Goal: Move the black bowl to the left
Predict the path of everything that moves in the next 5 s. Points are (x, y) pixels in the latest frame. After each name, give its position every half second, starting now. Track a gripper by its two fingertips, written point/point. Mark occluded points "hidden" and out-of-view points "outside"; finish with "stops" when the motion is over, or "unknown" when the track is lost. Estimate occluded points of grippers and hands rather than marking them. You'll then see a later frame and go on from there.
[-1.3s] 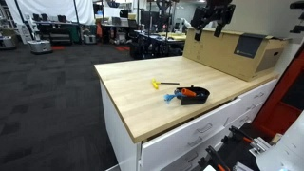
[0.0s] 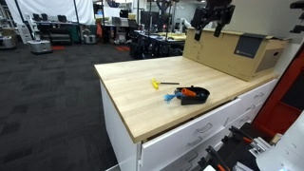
black bowl: (193, 95) (193, 95) (193, 95) (193, 95) (193, 95) (193, 95) (193, 95) (193, 95) (193, 95) (191, 94) (187, 92)
orange-handled tool: (189, 93) (189, 93) (189, 93) (189, 93) (189, 93) (189, 93) (189, 93) (189, 93) (189, 93) (186, 91) (180, 89)
frayed blue rope: (173, 97) (173, 97) (173, 97) (173, 97) (173, 97) (173, 97) (173, 97) (173, 97) (173, 97) (170, 94) (164, 92)
gripper: (214, 36)/(197, 39) (212, 47)/(197, 50) (215, 66)/(202, 69) (214, 75)/(201, 76) (215, 83)/(202, 85) (215, 82)/(202, 84) (217, 87)/(203, 88) (214, 90)/(201, 91) (210, 94)/(202, 94) (206, 95)/(204, 95) (203, 94)/(202, 94)

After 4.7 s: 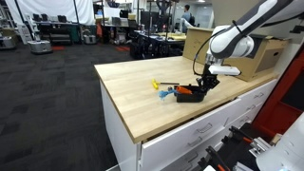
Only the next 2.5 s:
black bowl: (190, 94) (185, 92) (173, 91) (160, 95) (153, 97) (151, 97)
orange-handled tool: (184, 90) (178, 88) (165, 88) (153, 92) (146, 95) (143, 95)
frayed blue rope: (168, 93) (162, 91) (148, 92) (134, 96) (126, 99) (123, 100)
gripper: (204, 94)/(203, 94) (200, 93)/(199, 93) (189, 90)/(188, 90) (175, 95)/(174, 95) (166, 97)/(165, 97) (169, 96)/(160, 96)

